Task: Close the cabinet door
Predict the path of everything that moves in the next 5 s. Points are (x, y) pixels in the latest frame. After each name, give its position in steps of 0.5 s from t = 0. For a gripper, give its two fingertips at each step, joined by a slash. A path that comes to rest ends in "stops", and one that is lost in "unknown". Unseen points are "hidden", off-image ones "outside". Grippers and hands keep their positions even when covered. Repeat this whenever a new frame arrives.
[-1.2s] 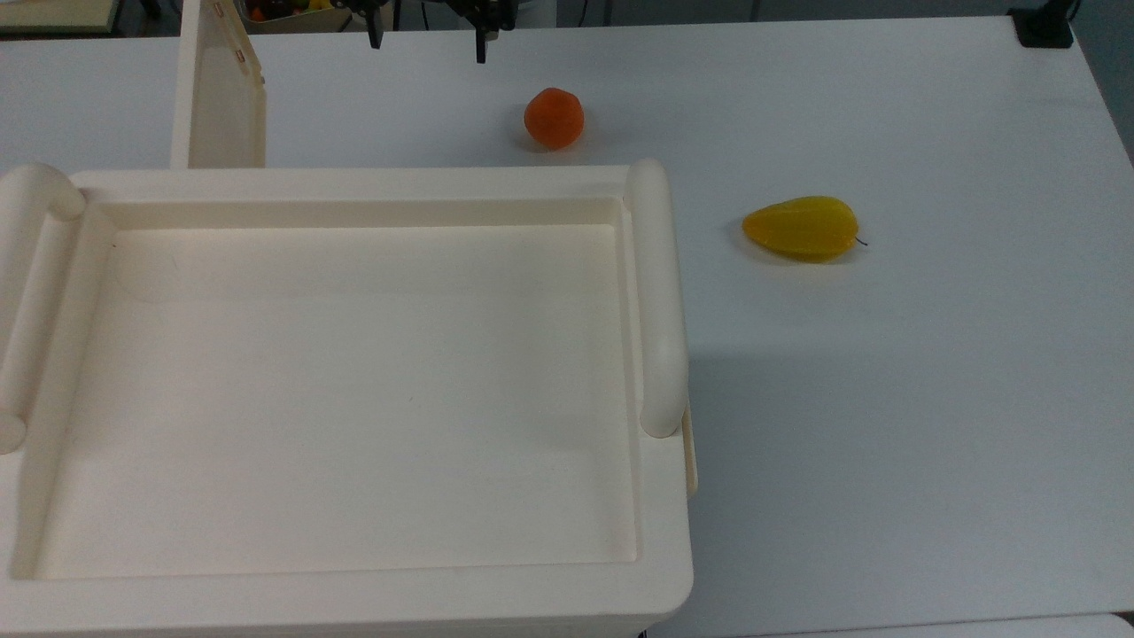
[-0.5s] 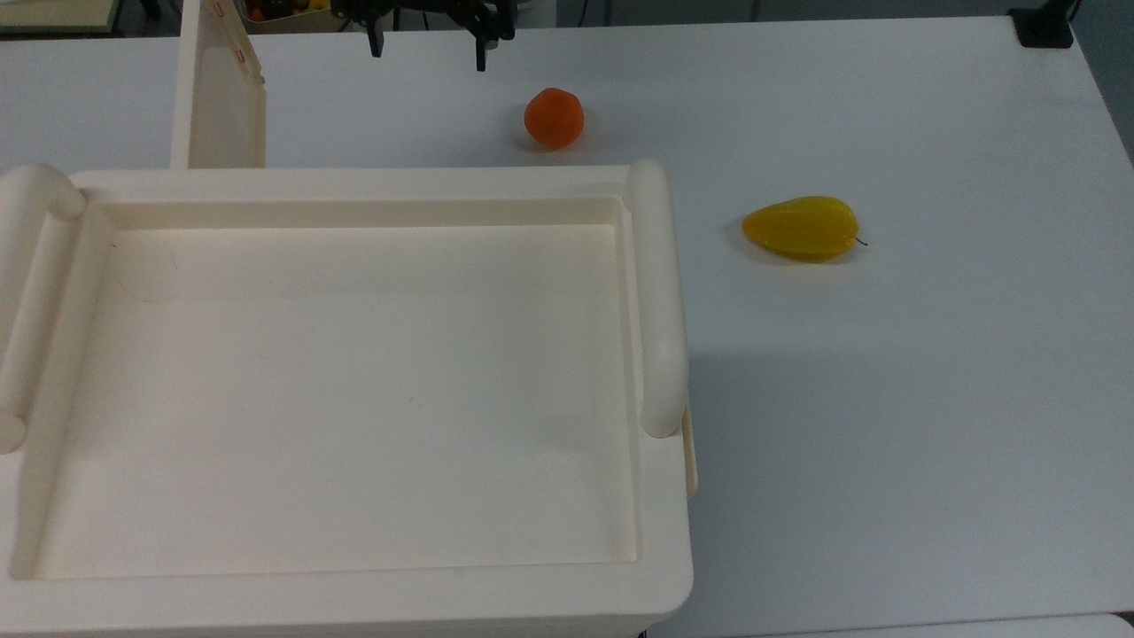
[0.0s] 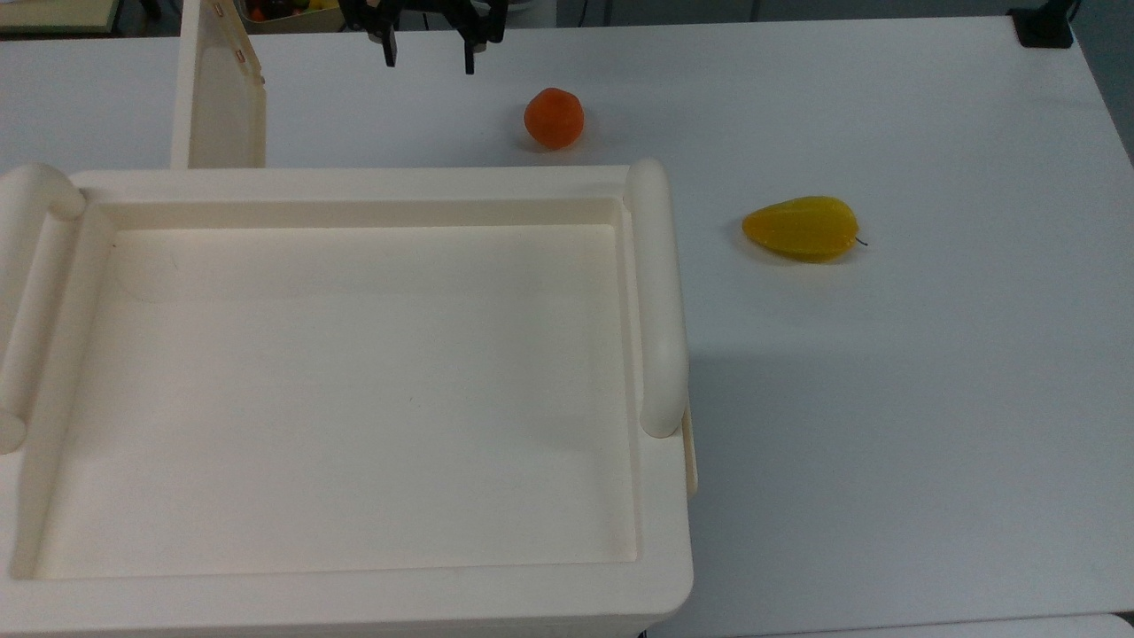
cream cabinet door: (220, 124) (220, 124) (220, 124) (220, 124) (220, 124) (220, 124) (226, 124) (317, 160) (393, 191) hidden hidden
gripper: (400, 67)/(473, 73) (437, 76)/(438, 76) (428, 67)/(429, 67) outside outside (110, 40)/(112, 41) (146, 88)/(147, 88) (266, 112)/(267, 113) (357, 143)/(358, 143) (368, 207)/(369, 207) (362, 217)/(363, 217)

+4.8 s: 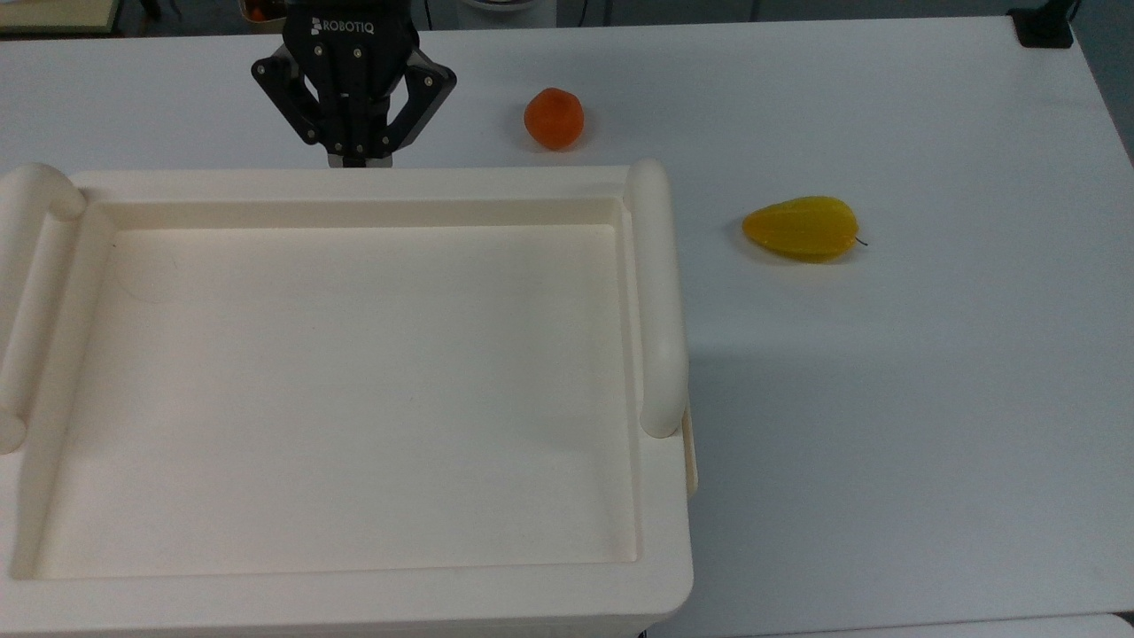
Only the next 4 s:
gripper: (363, 216)/(364, 216) (363, 224)/(364, 224) (366, 231)/(367, 231) (366, 232)/(367, 232) (366, 234)/(367, 235) (398, 214)/(399, 214) (415, 89)/(416, 89) (426, 41)/(429, 41) (376, 32)/(441, 32)

